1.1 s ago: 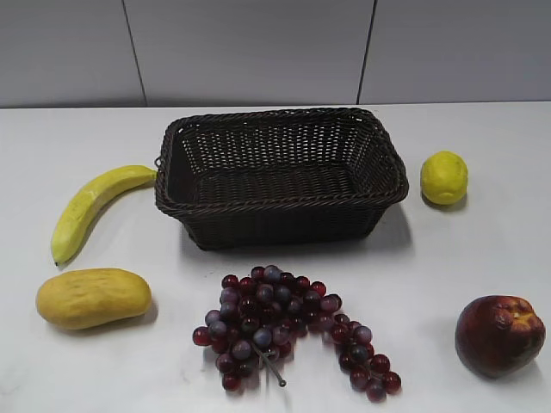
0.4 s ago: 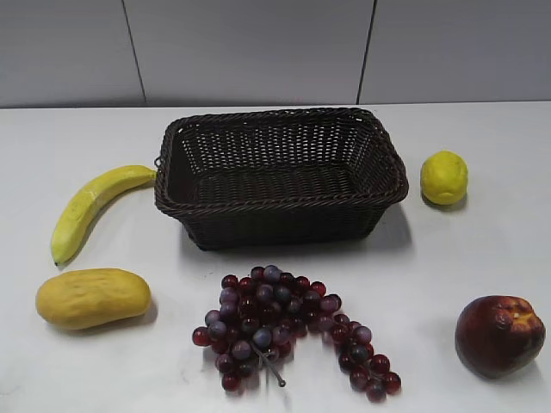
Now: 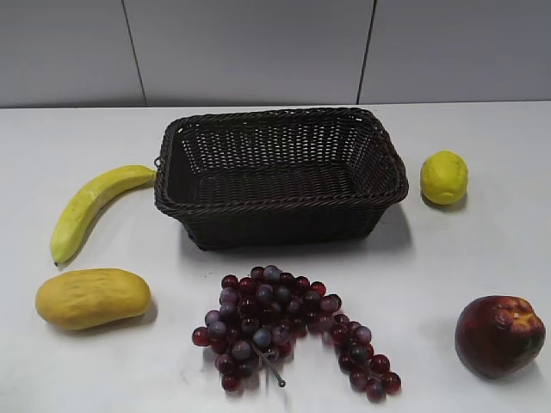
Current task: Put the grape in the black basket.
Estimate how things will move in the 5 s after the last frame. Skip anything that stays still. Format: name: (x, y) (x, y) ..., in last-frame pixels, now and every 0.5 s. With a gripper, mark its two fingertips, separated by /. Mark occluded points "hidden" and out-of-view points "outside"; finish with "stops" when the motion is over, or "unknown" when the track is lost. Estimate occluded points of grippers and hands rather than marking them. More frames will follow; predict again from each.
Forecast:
bunch of purple grapes: (287, 328) (287, 328) (287, 328) (287, 330) (291, 337) (286, 299) (262, 199) (305, 54) (307, 112) (309, 161) (319, 175)
robot's left gripper: outside outside (178, 260)/(198, 311) (236, 278)/(261, 317) (245, 301)/(264, 329) (238, 306)/(250, 323) (233, 157)/(244, 174) outside (303, 105)/(308, 122) (287, 111)/(299, 144) (256, 54)/(284, 99)

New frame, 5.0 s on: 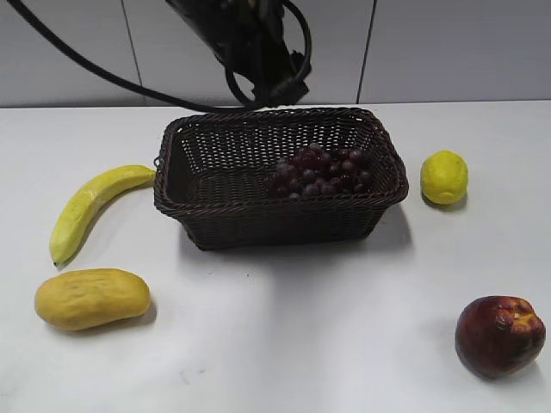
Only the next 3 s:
robot's left gripper: (256, 54)/(284, 99) (99, 82)/(141, 106) outside outside outside outside outside

